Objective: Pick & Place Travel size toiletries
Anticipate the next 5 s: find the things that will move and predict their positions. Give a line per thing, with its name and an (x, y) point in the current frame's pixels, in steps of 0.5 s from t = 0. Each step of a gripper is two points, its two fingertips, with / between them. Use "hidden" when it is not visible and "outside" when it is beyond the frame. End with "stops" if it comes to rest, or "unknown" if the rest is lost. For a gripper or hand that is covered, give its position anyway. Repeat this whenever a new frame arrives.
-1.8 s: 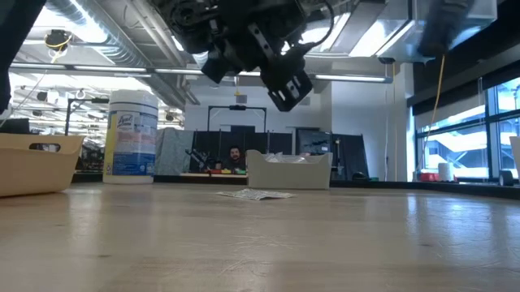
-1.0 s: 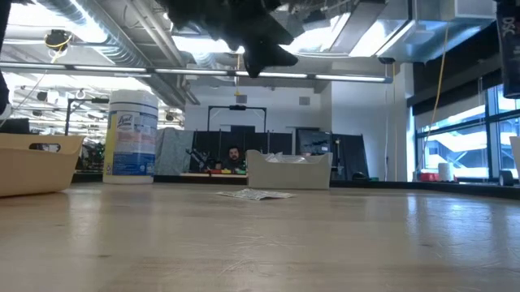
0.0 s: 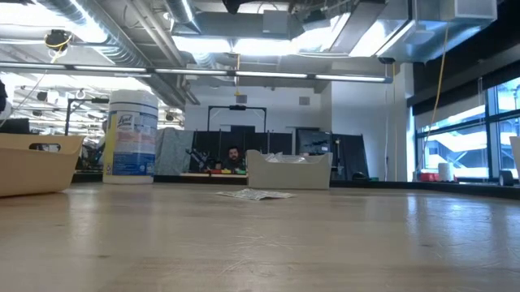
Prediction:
robot's left gripper: outside outside outside outside outside outside outside outside outside (263, 38)/(264, 29) (250, 88)/(251, 84)
robot's right gripper: outside outside outside outside outside outside outside outside outside (447, 15)/(446, 17) (391, 5)/(392, 8)

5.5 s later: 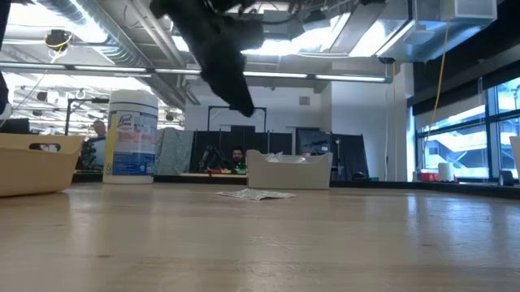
white printed bandage packet: (256, 195) (256, 195) (256, 195) (264, 196) (279, 199) (286, 201) stops
robot's left gripper: (249, 115)/(251, 113) (248, 149)/(250, 150) (241, 155)/(247, 158) (239, 187)/(246, 193) (258, 196)/(264, 200) (265, 196)/(272, 198) (261, 209)/(267, 213) (257, 208)/(264, 214) stops
robot's right gripper: (362, 1)/(363, 4) outside/(334, 2) (330, 45)/(330, 50) (328, 42)/(328, 48) (335, 31)/(333, 40) (351, 76)/(347, 80) (363, 143)/(357, 140) (359, 144)/(355, 141) (363, 179)/(353, 172) (353, 207)/(338, 188) (339, 203)/(326, 183)

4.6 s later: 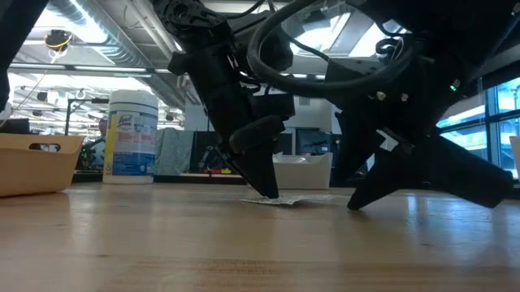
white printed bandage packet: (288, 200) (286, 200) (285, 200) (284, 200) (281, 201) (279, 202) (278, 203) (276, 203) stops
robot's left gripper: (256, 208)/(262, 214) (256, 211)/(263, 215) (256, 211)/(263, 216) (256, 211)/(263, 215) (256, 211)/(262, 216) (263, 197)/(265, 200) (260, 206)/(265, 209) (260, 207)/(266, 208) (260, 208)/(266, 208) (260, 207)/(266, 208) (275, 177)/(276, 176)
robot's right gripper: (350, 207)/(335, 185) (336, 203)/(324, 184) (333, 204)/(323, 190) (334, 215)/(325, 202) (333, 211)/(333, 210) (351, 188)/(351, 188) (353, 208)/(337, 190) (333, 203)/(316, 177) (324, 204)/(313, 187) (356, 209)/(347, 197) (367, 208)/(365, 205)

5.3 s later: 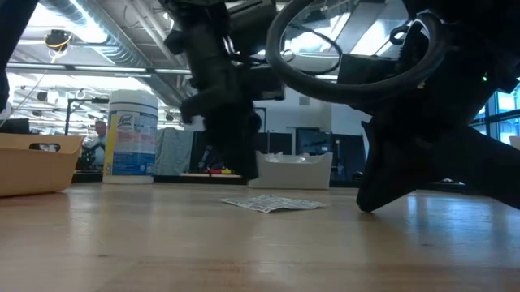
white printed bandage packet: (273, 204) (273, 204) (273, 204) (282, 204) (289, 203) (293, 203) (293, 203) (294, 203) stops
robot's left gripper: (258, 177)/(252, 179) (214, 190)/(197, 194) (233, 200)/(216, 205) (238, 208)/(225, 212) (240, 209)/(240, 209) (239, 209)/(239, 209) (239, 209)/(239, 209) (240, 209)/(240, 209) (244, 208)/(244, 208) stops
robot's right gripper: (367, 208)/(364, 204) (367, 210)/(362, 201) (366, 209)/(362, 202) (365, 209)/(359, 201) (364, 208)/(359, 202) (355, 206)/(350, 197) (379, 165)/(373, 156) (369, 101)/(364, 112) (365, 128)/(361, 141) (361, 128)/(356, 142) (368, 143)/(367, 160)

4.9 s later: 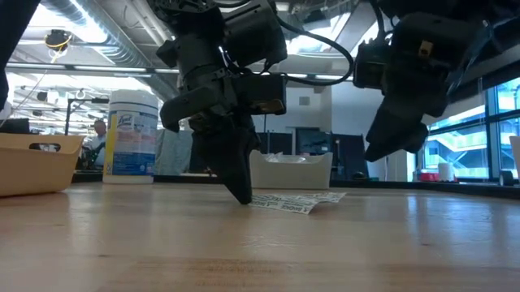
white printed bandage packet: (297, 202) (303, 202) (305, 202) (307, 202) (312, 201) (317, 200) (320, 199) (321, 197) (328, 189) (328, 154) (341, 109)
robot's left gripper: (247, 207)/(247, 207) (254, 205)/(254, 205) (261, 204)/(261, 204) (259, 210)/(259, 210) (267, 207)/(267, 207) (271, 206)/(271, 206) (273, 205)/(273, 205) (273, 205)/(273, 205) (268, 207)/(265, 207) (270, 184)/(265, 166) (310, 138)/(303, 109)
robot's right gripper: (370, 143)/(367, 160) (358, 155)/(358, 172) (355, 186)/(357, 201) (356, 191)/(357, 204) (342, 180)/(345, 194) (354, 191)/(356, 200) (350, 190)/(352, 199) (351, 195)/(351, 195) (360, 195)/(360, 195) (367, 141)/(367, 141) (378, 95)/(378, 95)

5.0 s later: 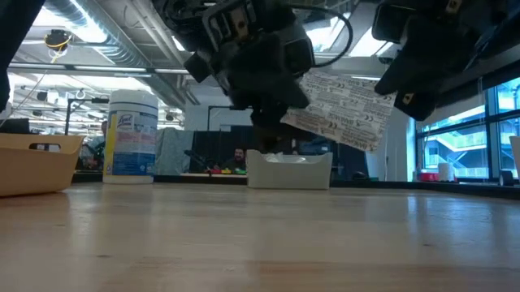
white printed bandage packet: (341, 109) (340, 109) (338, 109) (288, 112) (201, 78) (97, 48) (33, 82) (2, 105) hidden hidden hidden
robot's left gripper: (310, 138)/(303, 109) (317, 129)/(313, 112) (315, 119)/(314, 119) (275, 129)/(275, 129) (187, 61)/(187, 61) (64, 53)/(64, 53) outside outside outside outside outside
robot's right gripper: (378, 95)/(378, 95) (378, 95)/(378, 95) (380, 95)/(380, 95) (399, 77)/(390, 98) (401, 65)/(388, 95) (390, 73)/(381, 97) (391, 72)/(381, 97) (391, 73)/(381, 97) (390, 74)/(381, 97) (391, 72)/(381, 98) (381, 53)/(370, 79)

